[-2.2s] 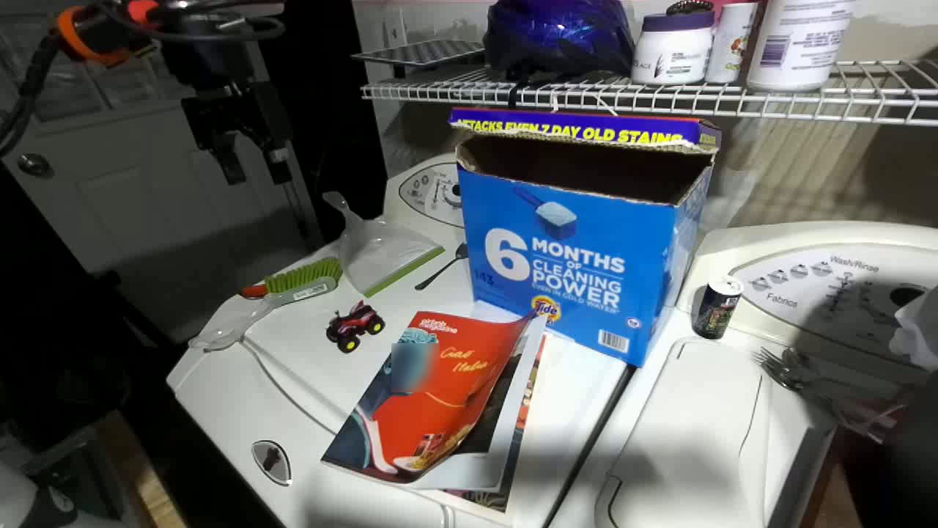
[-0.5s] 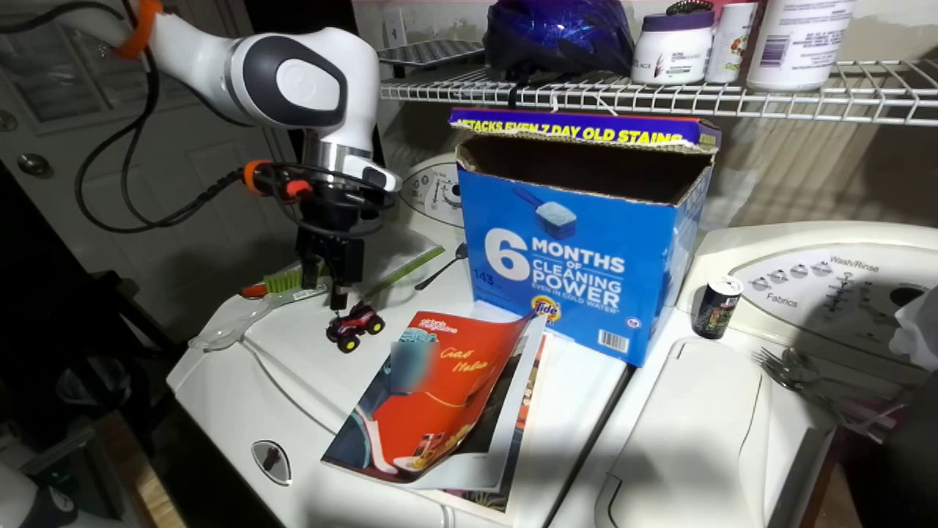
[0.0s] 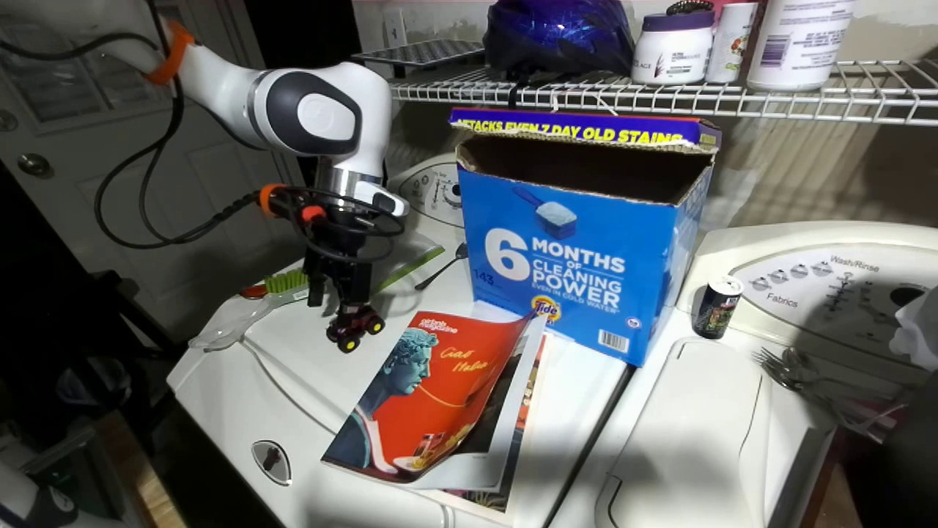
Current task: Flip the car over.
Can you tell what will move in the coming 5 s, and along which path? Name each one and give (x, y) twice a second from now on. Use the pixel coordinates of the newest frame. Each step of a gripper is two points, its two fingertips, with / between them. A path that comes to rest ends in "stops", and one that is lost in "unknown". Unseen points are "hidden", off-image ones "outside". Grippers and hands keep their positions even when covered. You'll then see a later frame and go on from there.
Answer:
red toy monster truck: (355, 327) (355, 327) (355, 327) (355, 327) (359, 319) (368, 307) (361, 311) (346, 325) (344, 329) (344, 329) (354, 321)
gripper: (343, 327)/(316, 308) (362, 328)/(333, 309) (373, 329)/(341, 310) (371, 332)/(346, 319) (373, 327)/(354, 317) (379, 311)/(359, 302) (375, 308)/(355, 301) (359, 336)/(338, 328) (365, 338)/(333, 324) (365, 339)/(336, 327) (370, 332)/(349, 323)

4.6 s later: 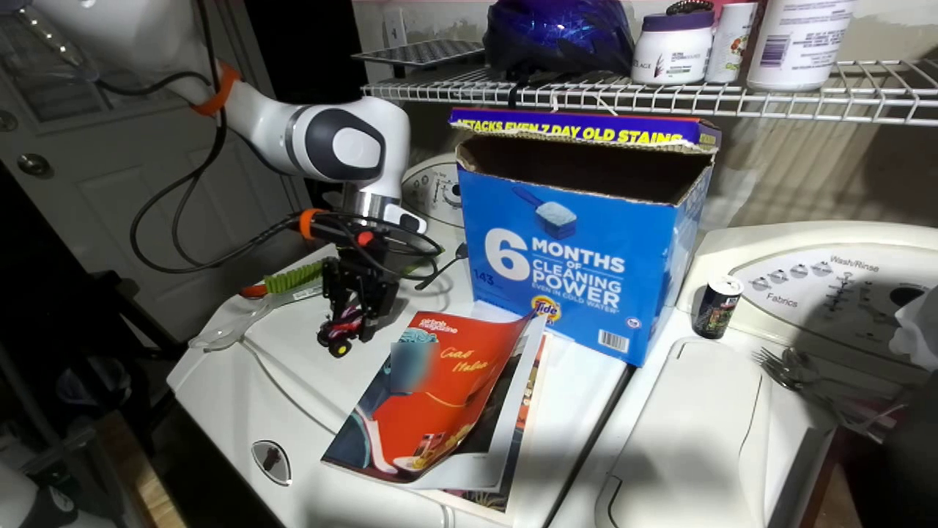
red toy monster truck: (344, 329) (356, 319) (352, 315) (347, 320) (346, 325) (346, 326) (346, 326) (346, 326) (350, 324) (356, 317) (361, 308)
gripper: (364, 339)/(338, 328) (373, 327)/(351, 319) (369, 316)/(346, 308) (363, 331)/(340, 323) (370, 331)/(334, 318) (372, 328)/(334, 315) (369, 329)/(338, 318) (377, 326)/(338, 312) (373, 326)/(346, 317) (378, 314)/(351, 306) (377, 298)/(348, 291)

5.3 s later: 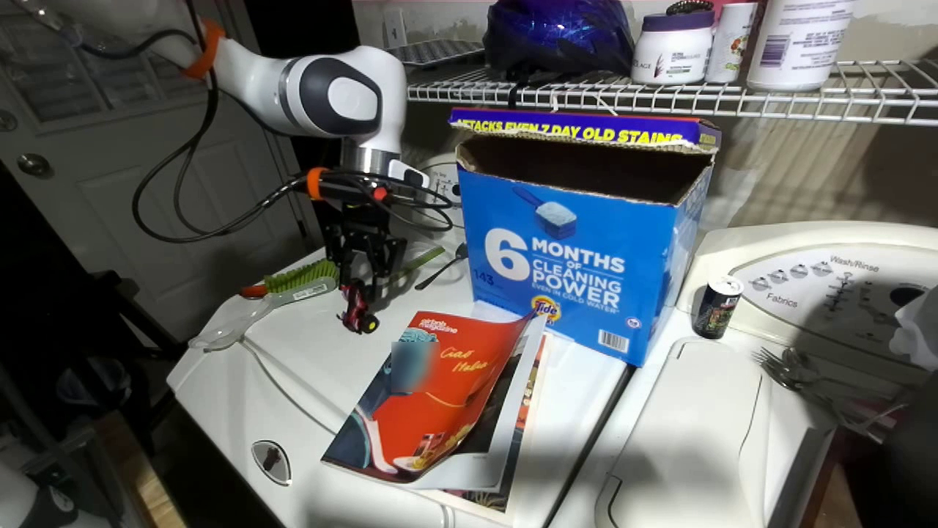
red toy monster truck: (361, 307) (345, 311) (372, 293) (363, 299) (366, 292) (379, 278) (375, 289) (366, 293) (357, 297) (348, 301) (343, 307)
gripper: (375, 298)/(347, 291) (364, 303)/(336, 295) (385, 287)/(357, 282) (381, 294)/(353, 290) (382, 289)/(354, 284) (385, 278)/(358, 275) (386, 282)/(360, 279) (382, 284)/(355, 280) (372, 288)/(345, 284) (349, 311)/(321, 306) (347, 318)/(308, 310)

